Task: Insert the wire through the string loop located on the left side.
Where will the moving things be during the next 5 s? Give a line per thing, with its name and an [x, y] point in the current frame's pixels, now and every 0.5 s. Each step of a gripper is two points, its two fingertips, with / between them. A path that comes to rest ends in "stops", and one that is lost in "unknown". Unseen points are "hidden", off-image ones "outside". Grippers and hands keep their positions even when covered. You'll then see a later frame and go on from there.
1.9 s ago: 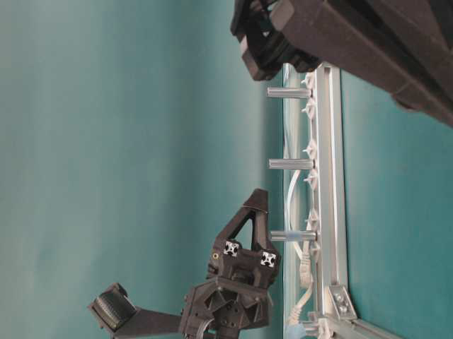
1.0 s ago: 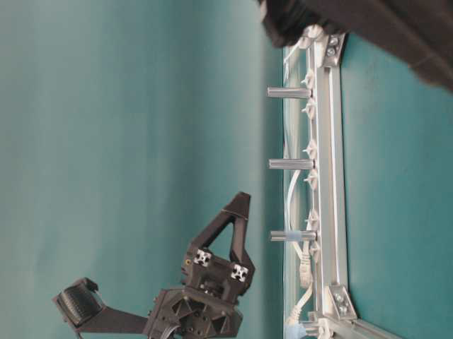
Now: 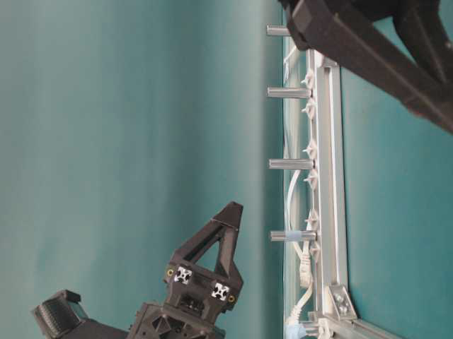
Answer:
left gripper: [238, 203]/[235, 203] [239, 211]/[236, 210] [241, 211]/[238, 210] [242, 211]/[239, 210] [243, 210]/[240, 209] [244, 211]/[241, 210] [245, 211]/[242, 210] [246, 212]/[243, 211] [247, 213]/[243, 211] [247, 213]/[243, 211] [251, 214]/[248, 212]

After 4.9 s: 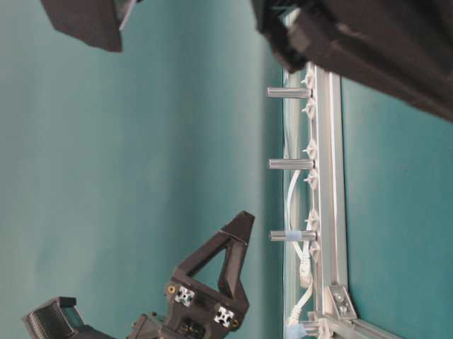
black USB cable: hidden [442, 155] [439, 153] [436, 151] [432, 150] [436, 168] [444, 215] [441, 220] [439, 225] [446, 206] hidden
left gripper: [249, 213]/[246, 212] [256, 216]/[253, 215] [257, 216]/[253, 215] [257, 216]/[254, 215] [258, 216]/[254, 215] [258, 216]/[254, 215] [252, 231]/[248, 230] [252, 270]/[245, 267] [251, 310]/[243, 305] outside outside
right gripper: outside [449, 127]/[442, 131] [447, 128]/[439, 132] [444, 128]/[436, 133] [441, 131]/[433, 136] [445, 149]/[436, 154] [452, 204]/[444, 210] [449, 248]/[441, 252] [447, 291]/[439, 295] [451, 328]/[446, 330] outside

